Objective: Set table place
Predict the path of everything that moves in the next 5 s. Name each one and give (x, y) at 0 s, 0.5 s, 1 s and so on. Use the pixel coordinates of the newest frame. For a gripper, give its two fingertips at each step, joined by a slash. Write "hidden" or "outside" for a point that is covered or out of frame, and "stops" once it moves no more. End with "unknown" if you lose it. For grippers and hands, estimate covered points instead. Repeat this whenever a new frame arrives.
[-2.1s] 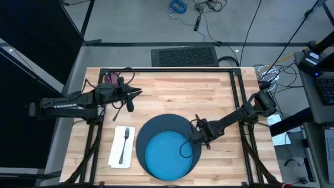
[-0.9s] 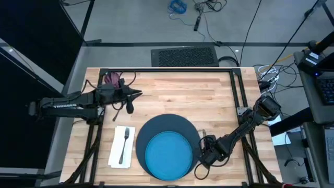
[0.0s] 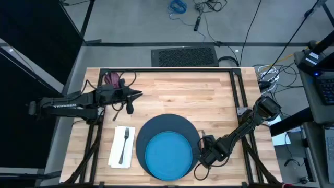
right gripper: (204, 150)/(208, 151) (201, 148)/(208, 151) (199, 143)/(207, 146) (197, 142)/(205, 145) (199, 145)/(206, 148) (200, 148)/(207, 150) (202, 149)/(208, 152) (203, 150)/(208, 152) stops

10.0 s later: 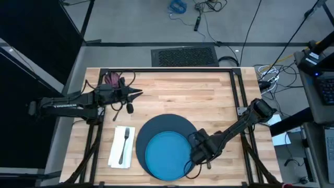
left gripper: (142, 90)/(144, 92) (143, 89)/(144, 91) (141, 83)/(142, 85) (139, 78)/(140, 80) (134, 86)/(136, 88) (128, 94)/(132, 96) (125, 97)/(128, 100) (121, 100)/(125, 104) (118, 103)/(122, 107) (116, 103)/(121, 108) (115, 103)/(121, 108)
right gripper: (197, 147)/(205, 152) (194, 146)/(201, 152) (185, 115)/(188, 122) (176, 84)/(176, 92) (169, 81)/(168, 88) (161, 78)/(159, 84) (162, 78)/(160, 85) (162, 79)/(160, 85) (163, 80)/(161, 86) (165, 81)/(162, 87) (166, 82)/(163, 88)

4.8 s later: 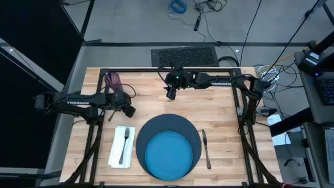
metal spoon: (116, 109) (116, 109) (116, 109) (116, 109) (116, 109) (118, 108) (129, 107) (145, 100) (154, 89) (160, 87) (168, 89)
left gripper: (115, 103)/(121, 108) (114, 104)/(120, 108) (113, 105)/(119, 109) (114, 107)/(118, 109) (116, 107)/(118, 109) (118, 107)/(120, 108) (129, 105)/(131, 106) (145, 98)/(146, 100) (154, 87)/(155, 89) (161, 86)/(162, 87) (168, 87)/(169, 89)
right gripper: (165, 81)/(163, 88) (166, 82)/(164, 88) (167, 83)/(165, 89) (167, 83)/(165, 89) (167, 83)/(165, 89) (167, 83)/(165, 89) (170, 82)/(168, 88) (181, 82)/(178, 88) (188, 87)/(184, 92) (182, 90)/(179, 95) (178, 91)/(175, 97)

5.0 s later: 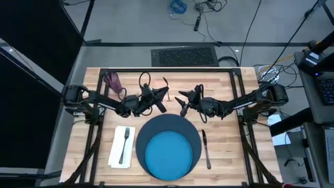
metal spoon: (168, 89) (172, 89) (176, 91) (176, 93) (177, 95) (179, 98) (180, 97) (186, 94) (201, 91) (211, 113) (223, 126)
left gripper: (168, 87)/(169, 89) (172, 87)/(173, 89) (176, 88)/(177, 91) (177, 91)/(177, 93) (177, 92)/(178, 94) (178, 94)/(179, 96) (177, 90)/(180, 97) (175, 92)/(179, 99) (165, 105)/(169, 112) (161, 120)/(161, 128) (158, 127)/(158, 136)
right gripper: (178, 91)/(175, 97) (176, 92)/(173, 98) (177, 92)/(174, 98) (177, 92)/(175, 97) (177, 94)/(176, 97) (177, 96)/(176, 98) (176, 96)/(176, 98) (183, 91)/(183, 93) (198, 93)/(198, 95) (209, 119)/(211, 120) (223, 132)/(225, 132)

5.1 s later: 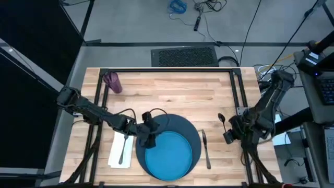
metal spoon: (225, 128) (222, 136) (219, 145) (222, 141) (228, 129) (223, 136) (218, 144) (217, 146) stops
left gripper: (158, 128)/(157, 137) (158, 130)/(156, 139) (157, 132)/(155, 141) (157, 133)/(156, 143) (158, 134)/(157, 143) (158, 134)/(159, 143) (158, 130)/(159, 140) (158, 118)/(158, 127) (153, 94)/(156, 102) (152, 85)/(156, 93) (152, 84)/(156, 92)
right gripper: (225, 134)/(228, 134) (223, 142)/(225, 142) (220, 150)/(222, 150) (223, 147)/(225, 146) (229, 135)/(231, 134) (224, 141)/(226, 140) (218, 149)/(220, 148) (218, 152)/(220, 151) stops

